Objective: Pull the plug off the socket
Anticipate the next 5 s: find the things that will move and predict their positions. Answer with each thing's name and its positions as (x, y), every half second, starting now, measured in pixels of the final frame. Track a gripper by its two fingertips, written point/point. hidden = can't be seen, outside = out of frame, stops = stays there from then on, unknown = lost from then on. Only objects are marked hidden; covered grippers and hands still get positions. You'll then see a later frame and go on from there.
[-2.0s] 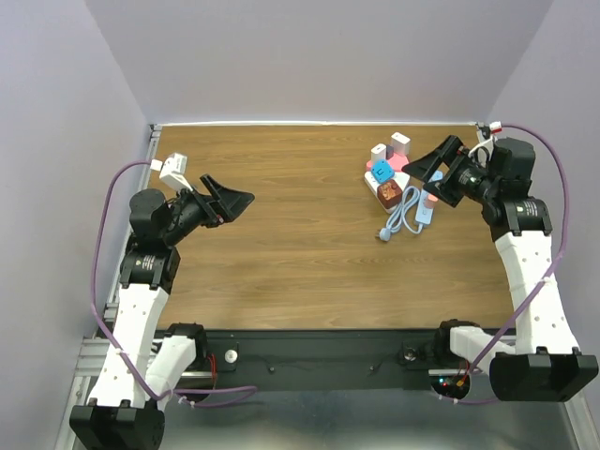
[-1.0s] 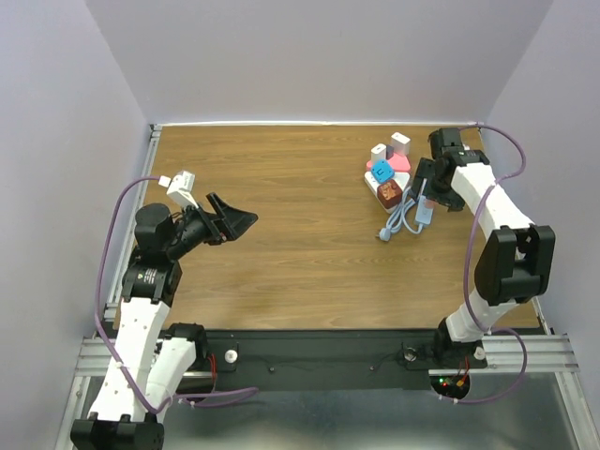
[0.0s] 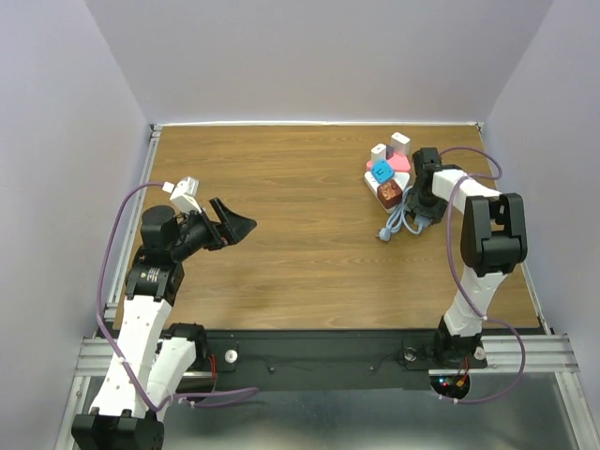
light blue power strip: (427, 200) (440, 182) (374, 204) (307, 232) (294, 229) (293, 228) (292, 228) (285, 232) (272, 218) (263, 210) (256, 214)
small pink plug: hidden hidden (362, 199) (308, 221) hidden hidden hidden hidden (279, 206) (277, 205) (271, 210)
small light blue plug: hidden hidden (347, 188) (292, 210) (282, 203) (283, 203) (282, 203) (279, 205) (273, 191) (264, 183) (257, 187)
robot's left gripper: (234, 226)/(255, 222) (232, 227)/(254, 222) (216, 214)/(240, 206) (203, 217)/(229, 207) (200, 227)/(225, 213) (213, 235)/(235, 222) (222, 238)/(243, 226) (227, 235)/(248, 225) (242, 224)/(258, 220) (250, 220)/(260, 214) (251, 211)/(257, 204)
robot's right gripper: (417, 216)/(435, 223) (432, 202)/(447, 210) (376, 205)/(391, 204) (307, 245)/(318, 236) (301, 243)/(314, 235) (294, 254)/(317, 241) (293, 245)/(306, 238) (284, 248)/(297, 243) (268, 234)/(277, 237) (266, 224)/(270, 230) (264, 232)/(268, 237)

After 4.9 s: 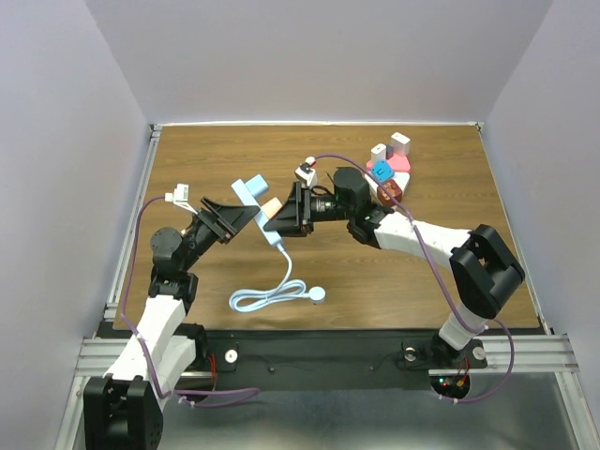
light blue power strip: (257, 213) (255, 219) (254, 226) (254, 225) (254, 224) (253, 226) (255, 230) (255, 234) (257, 238) (260, 243) (254, 234)
small pink plug: (271, 208) (270, 216) (270, 224) (270, 223) (270, 223) (270, 224) (271, 226) (271, 229) (272, 234) (276, 241) (333, 204)
small light blue plug: (257, 186) (258, 191) (262, 198) (261, 197) (261, 197) (259, 198) (260, 200) (254, 204) (255, 209) (262, 213) (255, 206)
robot's left gripper: (250, 213)/(257, 206) (252, 211)/(257, 204) (254, 217)/(257, 212) (255, 221)/(259, 216) (256, 224)/(261, 219) (258, 224)/(262, 221) (260, 226)/(261, 223) (258, 231)/(261, 228) (261, 235)/(263, 233) stops
robot's right gripper: (264, 229)/(267, 234) (260, 238)/(264, 243) (258, 245)/(262, 249) (258, 246)/(262, 250) (258, 245)/(261, 250) (258, 247)/(261, 252) (259, 251)/(261, 254) (262, 249)/(271, 254) (273, 245)/(283, 245) (273, 245)/(277, 245) (289, 236)/(292, 236)

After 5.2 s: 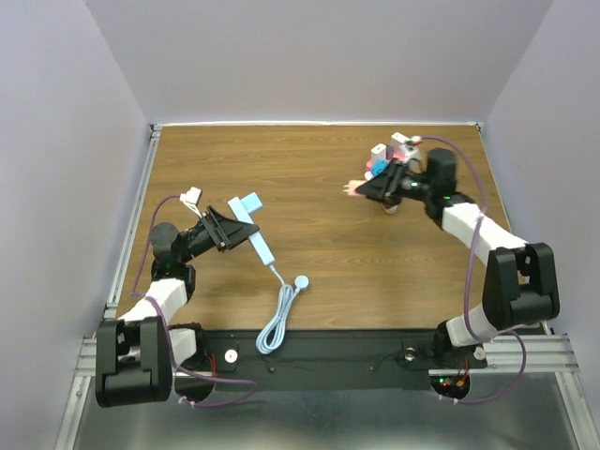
light blue power strip: (251, 231) (254, 214) (267, 214) (277, 218) (296, 230) (307, 235) (304, 235) (341, 212) (337, 217) (333, 215) (329, 215)
small pink plug: (357, 188) (395, 215) (413, 235) (419, 238) stops
small light blue plug: (251, 202) (256, 186) (275, 190) (286, 195) (311, 208) (325, 213) (325, 215) (369, 207) (363, 210) (357, 205) (352, 203)
robot's left gripper: (256, 229)/(257, 225) (256, 208)/(258, 203) (273, 215)/(274, 209) (281, 220)/(282, 214) (304, 233)/(305, 229) (315, 236)/(315, 234) (311, 236)/(310, 232) (287, 215)/(287, 213) (288, 218)/(287, 206) (301, 226)/(301, 202) (299, 205)/(295, 188)
robot's right gripper: (353, 191)/(357, 194) (397, 216)/(405, 221) (411, 231)/(420, 237) (408, 224)/(434, 242) (339, 212)/(352, 219) (321, 216)/(329, 219) (320, 218)/(323, 219) (361, 208)/(364, 211) (358, 212)/(362, 216) (347, 205)/(352, 209) (345, 205)/(349, 208)

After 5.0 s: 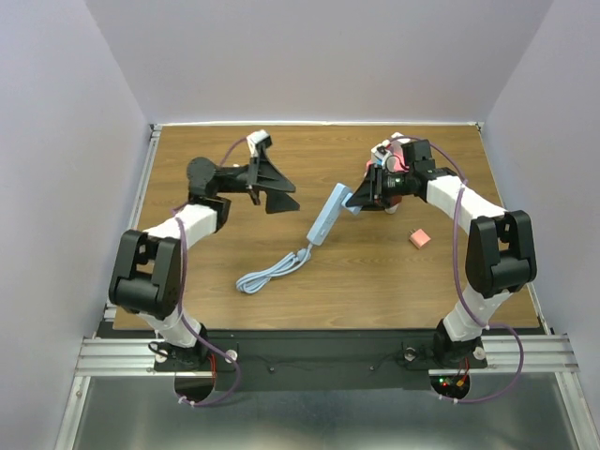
light blue power strip: (329, 215) (329, 215) (329, 215) (325, 216) (323, 217) (317, 216) (295, 210) (260, 202) (235, 198) (205, 181) (192, 179)
small pink plug: (420, 238) (420, 238) (420, 238) (420, 238) (420, 238) (420, 238) (420, 238) (421, 239) (433, 239) (446, 238) (448, 238)
small light blue plug: (352, 203) (352, 204) (352, 204) (349, 205) (347, 206) (346, 209) (360, 219) (398, 236) (418, 237) (427, 225) (428, 228)
robot's left gripper: (299, 205)/(295, 188) (232, 78)/(250, 99) (239, 182)/(269, 182) (295, 191)/(323, 201) (309, 204)/(334, 217) (320, 217)/(328, 221) (290, 208)/(298, 210) (256, 203)/(266, 205) (228, 203)/(237, 202) (199, 183)/(208, 181) (187, 183)/(203, 179)
robot's right gripper: (345, 205)/(349, 208) (345, 206)/(350, 210) (345, 205)/(349, 208) (339, 208)/(345, 211) (338, 207)/(343, 210) (337, 207)/(342, 211) (349, 218)/(356, 222) (393, 239)/(403, 242) (419, 239)/(429, 242) (428, 221)/(441, 226) (420, 214)/(444, 223)

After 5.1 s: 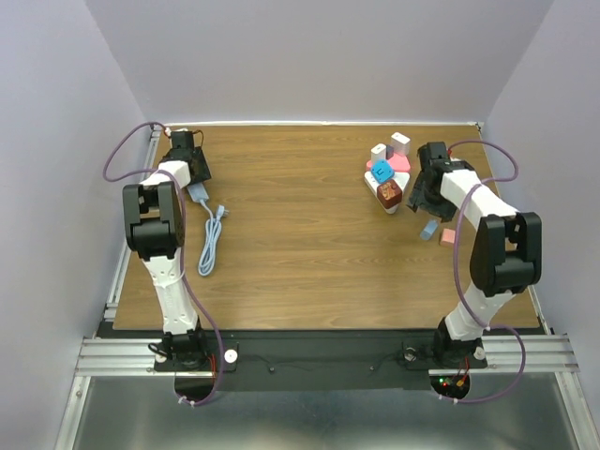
white triangular socket: (387, 188) (387, 188) (387, 188) (388, 190) (374, 197) (335, 209) (307, 218) (304, 222) stops
bright blue cube adapter: (382, 172) hidden hidden hidden hidden (337, 192) (309, 199) stops
dark red cube adapter: (389, 193) (389, 193) (390, 194) (390, 195) (378, 202) (348, 215) (323, 223) (317, 226) stops
robot's left gripper: (184, 184)/(202, 178) (178, 165)/(203, 155) (215, 189)/(238, 181) (218, 200)/(241, 192) (221, 205)/(243, 197) (259, 213)/(278, 210) (281, 223)/(301, 217) (287, 222)/(307, 213) (295, 215)/(307, 208) stops
robot's right gripper: (420, 210)/(444, 220) (381, 184)/(413, 187) (367, 193)/(398, 188) (376, 194)/(406, 188) (377, 204)/(397, 200) (330, 220)/(347, 216) (310, 225)/(326, 221) (307, 226)/(323, 221) (303, 229)/(320, 224) stops

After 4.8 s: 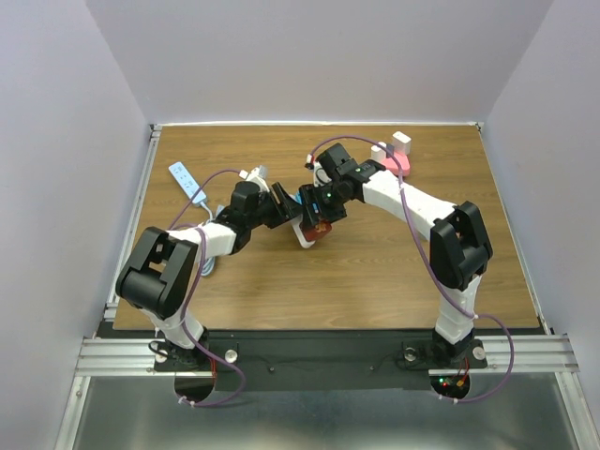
robot's right gripper: (302, 229)/(319, 226) (300, 227)/(317, 223) (299, 226)/(316, 222) (300, 229)/(317, 225) (302, 227)/(319, 223) (305, 227)/(323, 223) (310, 226)/(327, 222) (307, 234)/(323, 230) (309, 229)/(325, 226) (313, 226)/(330, 222) (304, 229)/(320, 225)

